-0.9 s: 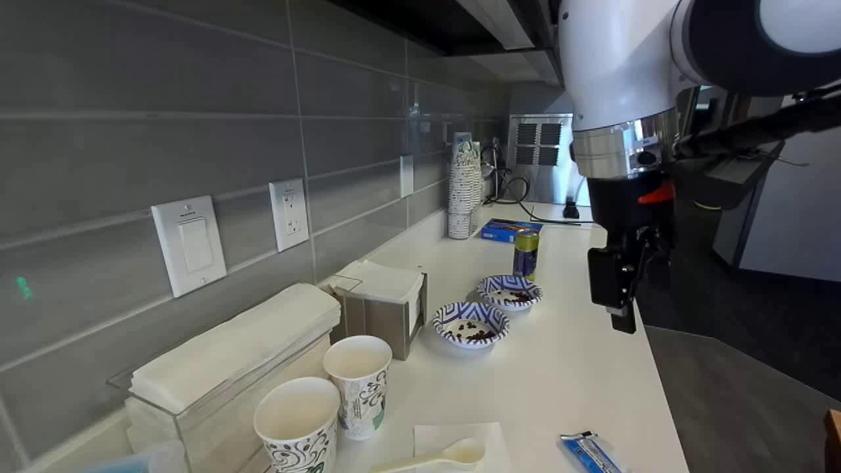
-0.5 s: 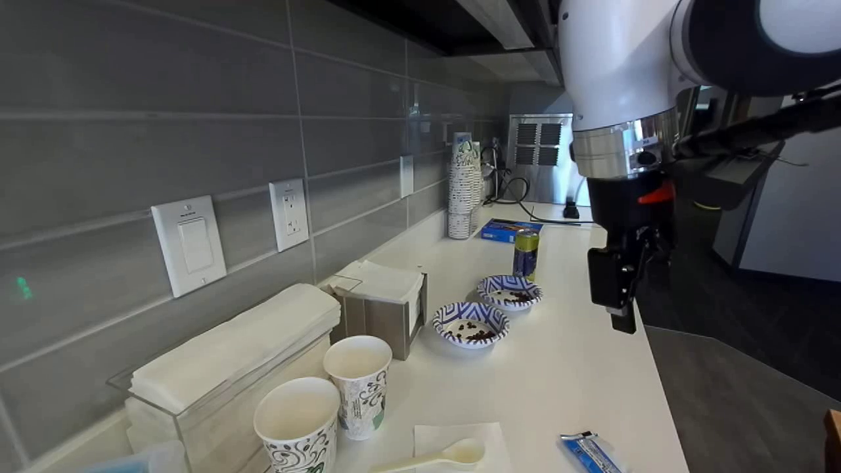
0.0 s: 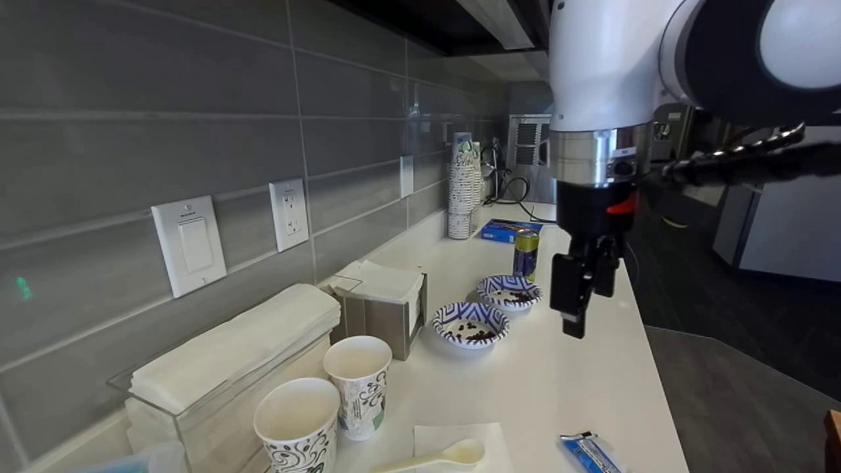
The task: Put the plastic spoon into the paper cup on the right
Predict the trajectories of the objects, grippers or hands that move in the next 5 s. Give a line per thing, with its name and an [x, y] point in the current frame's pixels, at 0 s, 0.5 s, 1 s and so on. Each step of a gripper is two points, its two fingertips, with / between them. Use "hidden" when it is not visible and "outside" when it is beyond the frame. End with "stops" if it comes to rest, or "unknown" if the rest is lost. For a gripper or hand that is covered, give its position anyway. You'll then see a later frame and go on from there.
cream plastic spoon: [430, 459] [430, 459] [430, 459] [430, 459] [430, 459] [430, 459] [428, 459] [424, 437] [420, 374] [416, 310] [402, 280]
gripper: [601, 294]/[575, 332] [496, 343]/[480, 391] [444, 380]/[447, 440] [435, 381]/[439, 440] [410, 401]/[416, 467] [399, 426]/outside [392, 457]/[394, 471] [386, 453]/[387, 461] [371, 421]/[371, 430] [371, 313]/[369, 320] [377, 247]/[375, 252]

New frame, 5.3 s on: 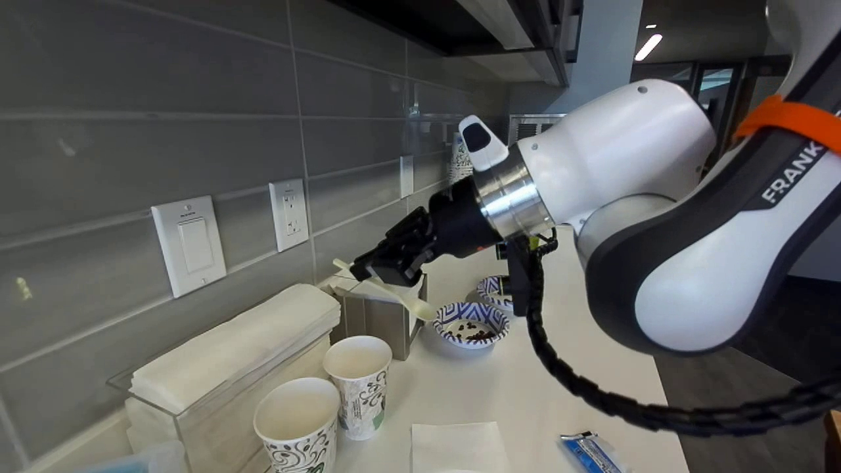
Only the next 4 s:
cream plastic spoon: [386, 290] [348, 315] [332, 317] [329, 328] [339, 351] [357, 380] [363, 390] stops
gripper: [357, 268]/[354, 273] [318, 293]/[315, 300] [304, 293]/[300, 300] [300, 307]/[297, 314] [302, 325]/[298, 332] [311, 303]/[295, 338] [374, 279]/[347, 326] [459, 283]/[436, 329] [558, 307]/[550, 356]

